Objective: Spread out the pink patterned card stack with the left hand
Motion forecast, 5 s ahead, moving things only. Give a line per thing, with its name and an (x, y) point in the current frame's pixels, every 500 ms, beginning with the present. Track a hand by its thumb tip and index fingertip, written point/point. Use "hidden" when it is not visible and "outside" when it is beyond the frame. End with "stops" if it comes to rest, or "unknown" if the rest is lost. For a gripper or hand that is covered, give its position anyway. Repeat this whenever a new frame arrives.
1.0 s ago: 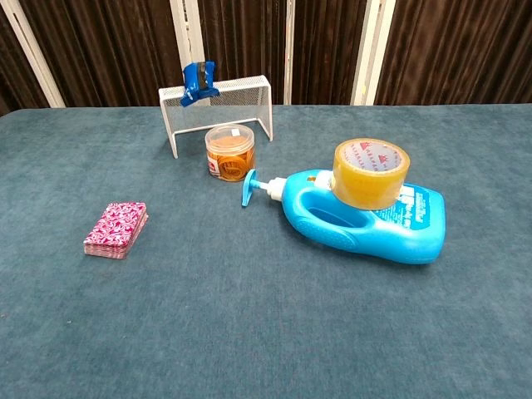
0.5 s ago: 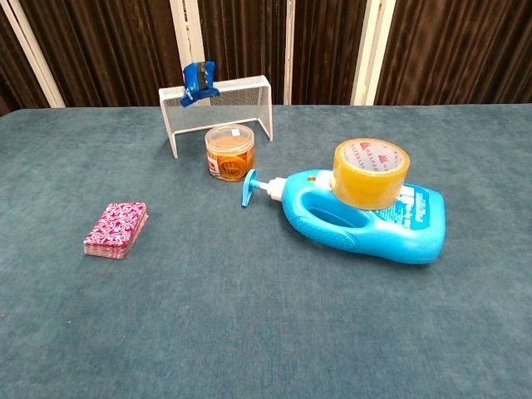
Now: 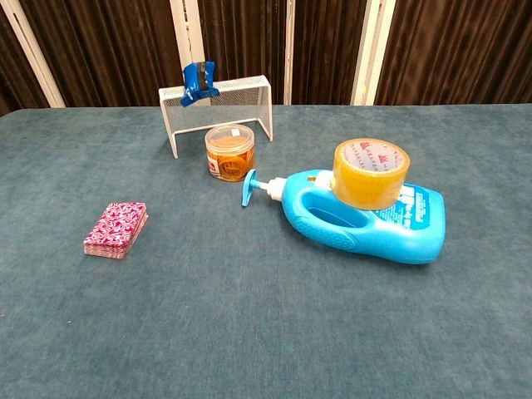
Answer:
pink patterned card stack: (116, 229) (116, 229) (117, 229) (121, 228) (135, 226) (155, 243) (157, 251) (153, 251) (154, 250) (160, 248) (154, 239)
left robot hand: outside (41, 248)/(98, 175) (94, 258)/(141, 194) (109, 253)/(146, 201) (128, 252)/(169, 197) (159, 276)/(201, 221) (161, 289)/(204, 233) (141, 280)/(190, 217) (143, 280)/(184, 226) (158, 275)/(195, 222) (138, 260)/(181, 207)

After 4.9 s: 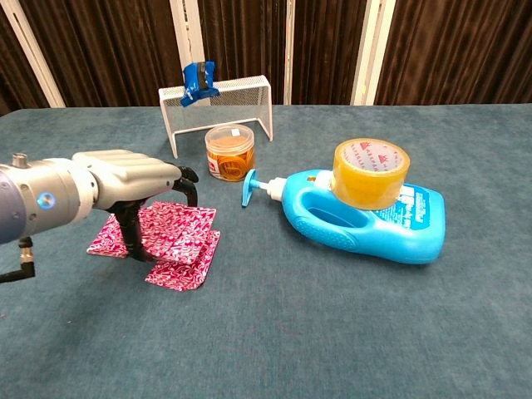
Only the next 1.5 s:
pink patterned card stack: (160, 239) (129, 243) (102, 265) (99, 279)
left robot hand: (152, 259)/(193, 207) (79, 264)/(135, 208) (24, 314)/(93, 251) (16, 346)/(98, 271)

